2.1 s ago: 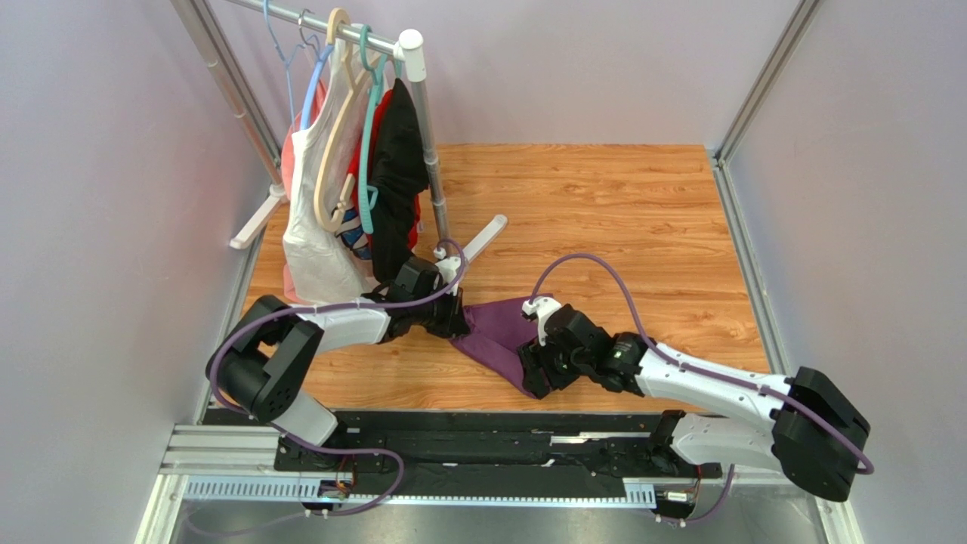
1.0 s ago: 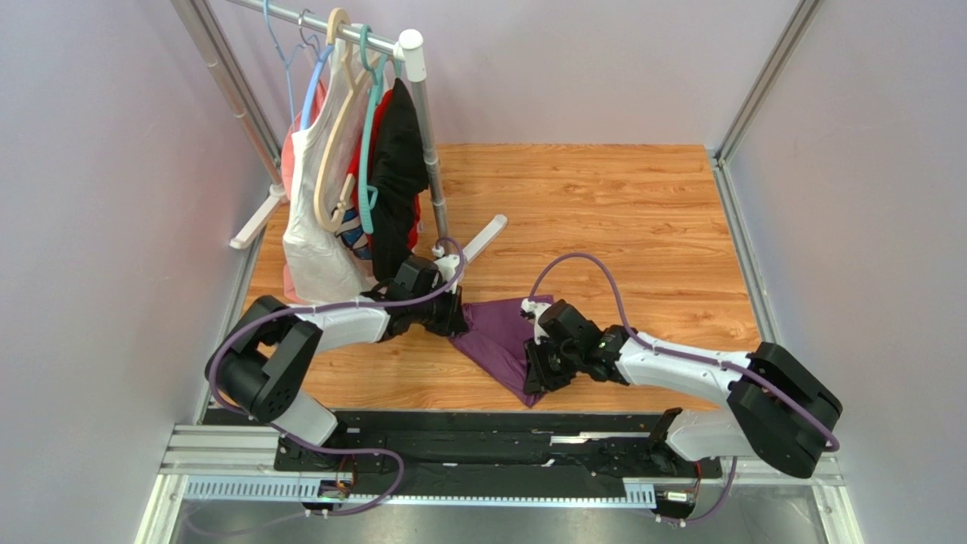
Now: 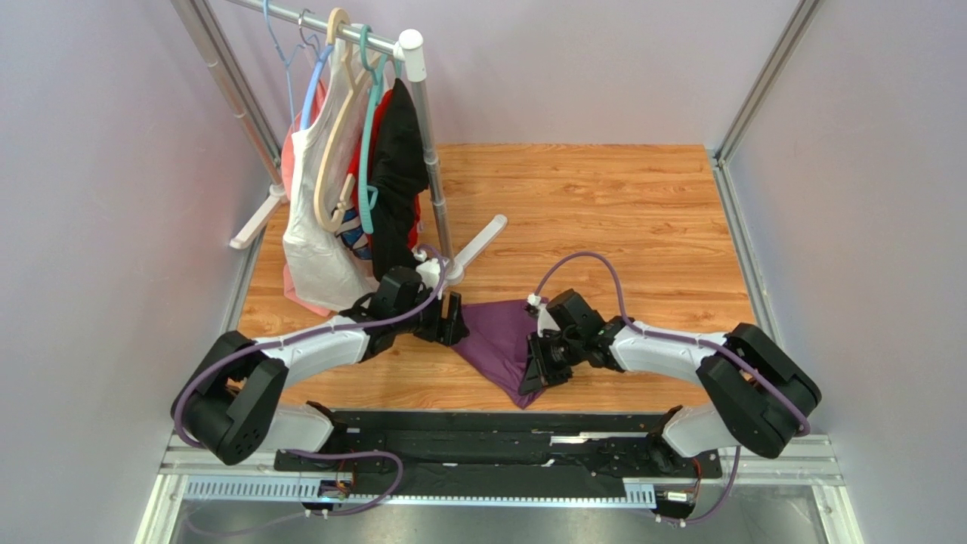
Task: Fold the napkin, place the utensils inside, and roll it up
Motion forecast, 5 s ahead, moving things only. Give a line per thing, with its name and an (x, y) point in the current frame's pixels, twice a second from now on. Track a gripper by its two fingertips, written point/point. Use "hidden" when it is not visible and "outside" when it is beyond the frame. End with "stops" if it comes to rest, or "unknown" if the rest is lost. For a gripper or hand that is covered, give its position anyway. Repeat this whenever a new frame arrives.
robot's left gripper: (443, 323)/(468, 331) (440, 325)/(465, 331) (440, 320)/(465, 326) (454, 322)/(462, 324) (463, 322)/(463, 322) (464, 321)/(464, 321) (464, 321)/(464, 321) (465, 322)/(465, 322) (457, 319)/(469, 322) (431, 323)/(460, 326) (435, 340)/(461, 337)
robot's right gripper: (521, 391)/(522, 391) (520, 391)/(520, 391) (518, 392)/(519, 392) (518, 392)/(519, 392) (528, 387)/(547, 384) (513, 377)/(540, 357) (514, 376)/(528, 363) (518, 391)/(518, 391) (508, 398)/(508, 398) stops

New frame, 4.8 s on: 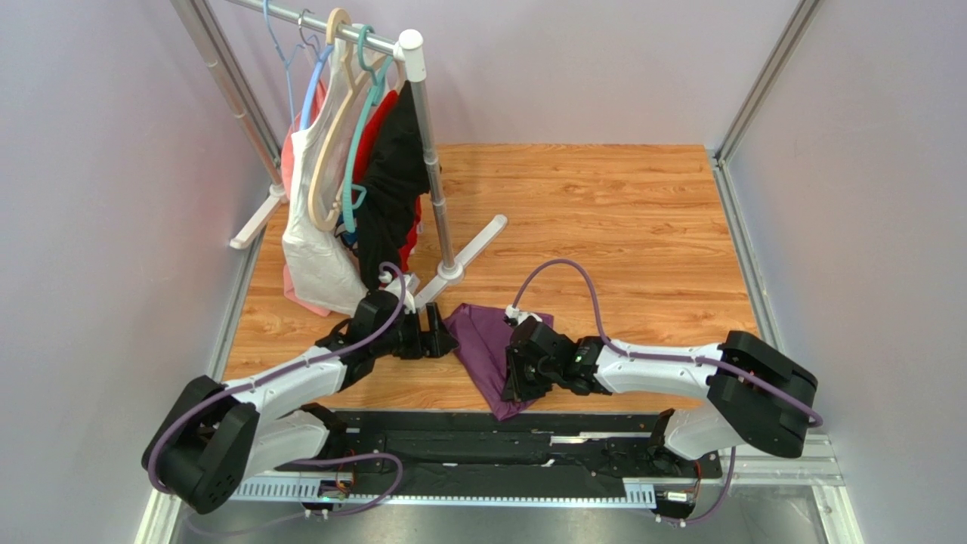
robot's left gripper: (428, 344)/(456, 343) (440, 334)/(461, 330) (445, 330)/(457, 327) (458, 323)/(458, 323) (458, 322)/(458, 322) (457, 322)/(457, 322) (457, 321)/(457, 321) (446, 321)/(461, 319) (430, 320)/(457, 321) (428, 321)/(454, 325) (420, 323)/(445, 325)
robot's right gripper: (505, 398)/(505, 398) (504, 398)/(504, 398) (503, 398)/(503, 398) (507, 390)/(508, 390) (507, 389)/(528, 381) (484, 389)/(514, 369) (482, 396)/(505, 376) (494, 386)/(497, 384) (481, 389)/(483, 387) (485, 388)/(487, 387) (491, 388)/(493, 387)

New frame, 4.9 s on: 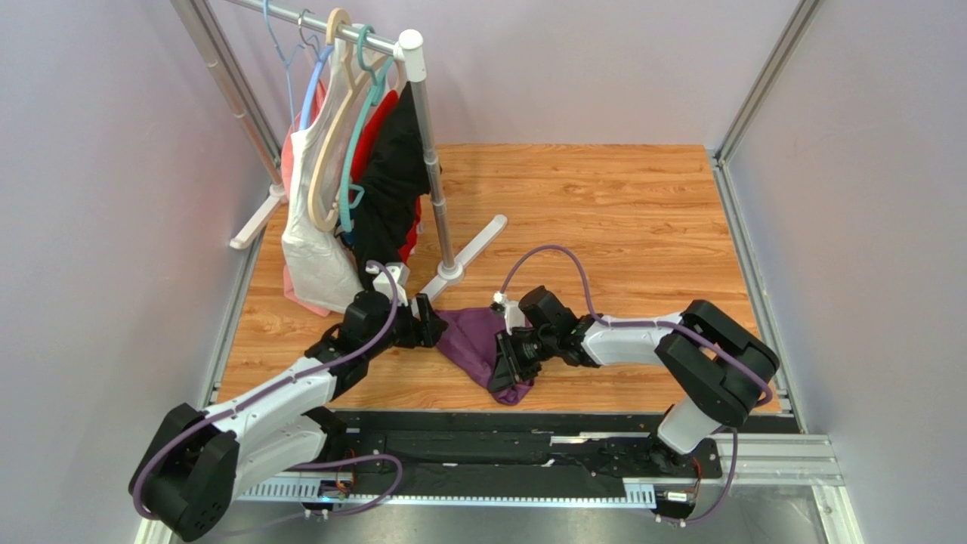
robot's left gripper: (419, 321)/(446, 323) (431, 325)/(446, 327) (437, 319)/(451, 322) (454, 316)/(454, 316) (460, 313)/(460, 313) (461, 313)/(461, 313) (461, 313)/(461, 313) (448, 315)/(467, 320) (435, 320)/(463, 327) (437, 323)/(465, 328) (449, 321)/(456, 322)
robot's right gripper: (490, 388)/(492, 387) (494, 388)/(496, 388) (494, 389)/(496, 388) (494, 388)/(497, 387) (513, 380)/(534, 374) (497, 374)/(523, 353) (488, 383)/(508, 359) (502, 381)/(503, 380) (498, 382)/(499, 381) stops

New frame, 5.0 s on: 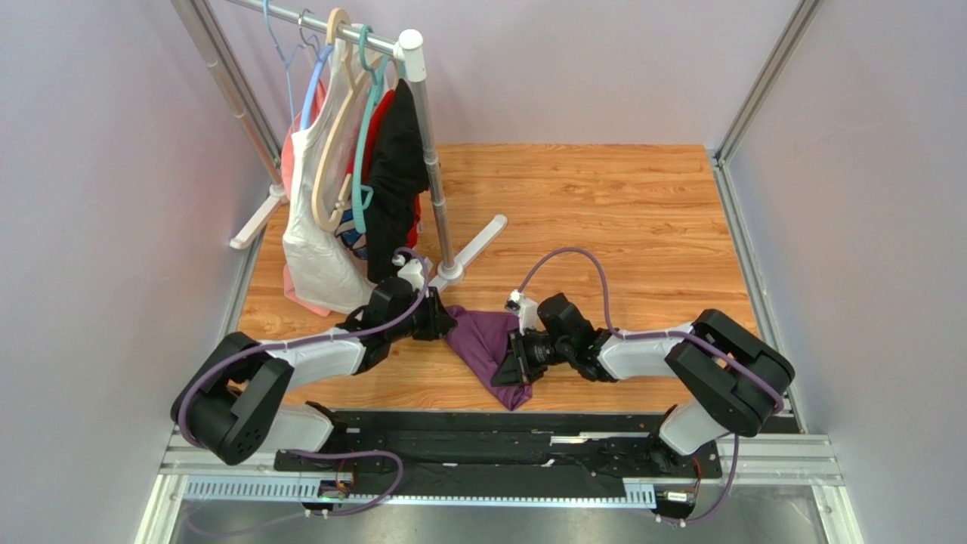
purple napkin: (496, 351) (496, 349) (500, 346) (502, 346) (502, 346) (502, 347) (504, 349) (507, 349) (517, 352) (522, 353) (525, 354)
robot's left gripper: (450, 321)/(455, 321) (459, 319)/(459, 319) (461, 320)/(461, 320) (461, 320)/(461, 320) (462, 320)/(462, 320) (440, 320)/(465, 325) (445, 326)/(469, 336) (476, 329)/(493, 349) (497, 332)/(509, 355) (506, 338)/(512, 348) (513, 340)/(513, 340)
robot's right gripper: (493, 382)/(494, 381) (494, 378)/(496, 377) (503, 370)/(526, 361) (477, 384)/(500, 360) (490, 375)/(497, 367) (496, 376)/(498, 374) (500, 376)/(502, 375) (505, 375)/(507, 374) (512, 375)/(514, 375) stops

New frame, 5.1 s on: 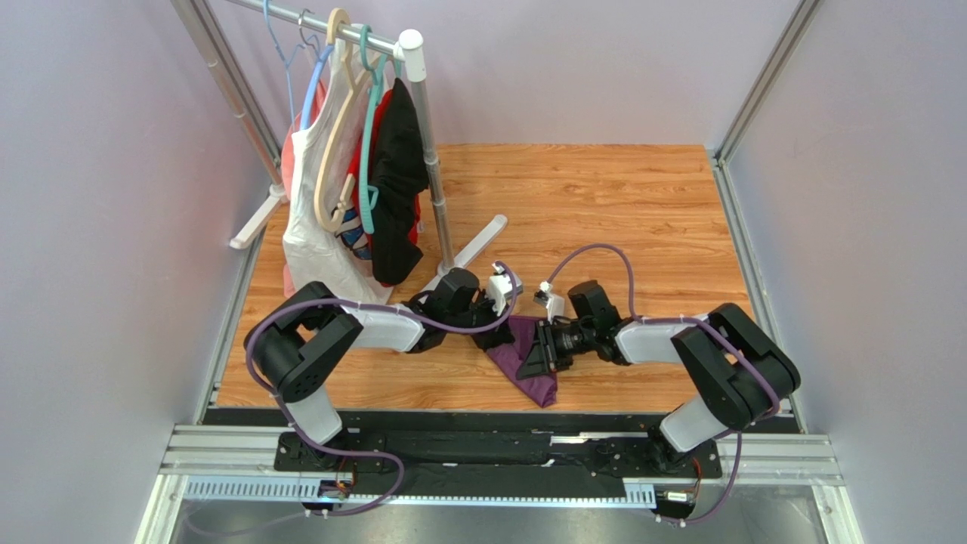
robot's left gripper: (514, 339)/(514, 339) (513, 341)/(513, 341) (515, 341)/(515, 341) (515, 341)/(515, 341) (515, 341)/(515, 341) (501, 340)/(509, 349) (469, 330)/(490, 347) (441, 322)/(468, 332) (462, 316)/(484, 331) (508, 333)/(517, 359) (520, 340)/(527, 365)
robot's right gripper: (517, 374)/(520, 373) (525, 370)/(542, 369) (511, 376)/(532, 357) (510, 382)/(528, 363) (510, 388)/(529, 371) (510, 377)/(511, 376) (502, 382)/(504, 382) (512, 385)/(513, 384) (519, 385)/(520, 385) (524, 377)/(525, 377) (528, 370)/(529, 370)

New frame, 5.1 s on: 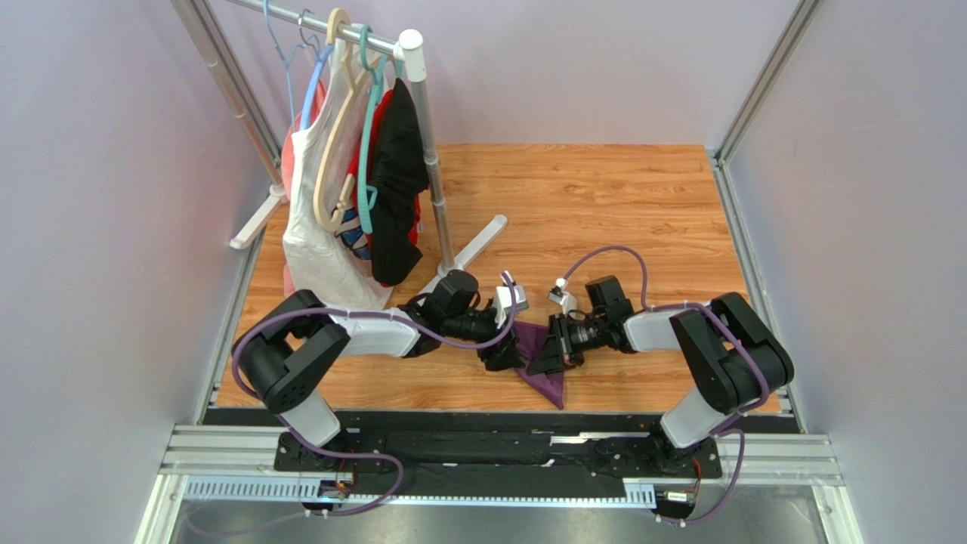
purple napkin: (538, 358) (541, 360) (546, 358) (549, 355) (545, 353) (544, 353) (538, 356) (529, 360) (515, 361) (505, 362) (503, 363)
robot's left gripper: (520, 341)/(526, 365) (525, 349)/(529, 360) (534, 351)/(536, 356) (541, 350)/(543, 353) (540, 350)/(542, 354) (539, 351)/(540, 354) (537, 353)/(538, 356) (518, 339)/(529, 355) (503, 335)/(520, 352) (502, 328)/(520, 338) (473, 287)/(500, 298)
robot's right gripper: (529, 370)/(529, 370) (530, 373)/(531, 373) (537, 363)/(549, 364) (533, 374)/(552, 362) (529, 386)/(550, 366) (525, 374)/(546, 354) (531, 372)/(551, 357) (522, 372)/(524, 371) (507, 373)/(509, 371) (510, 375)/(511, 374) (504, 381)/(506, 380)

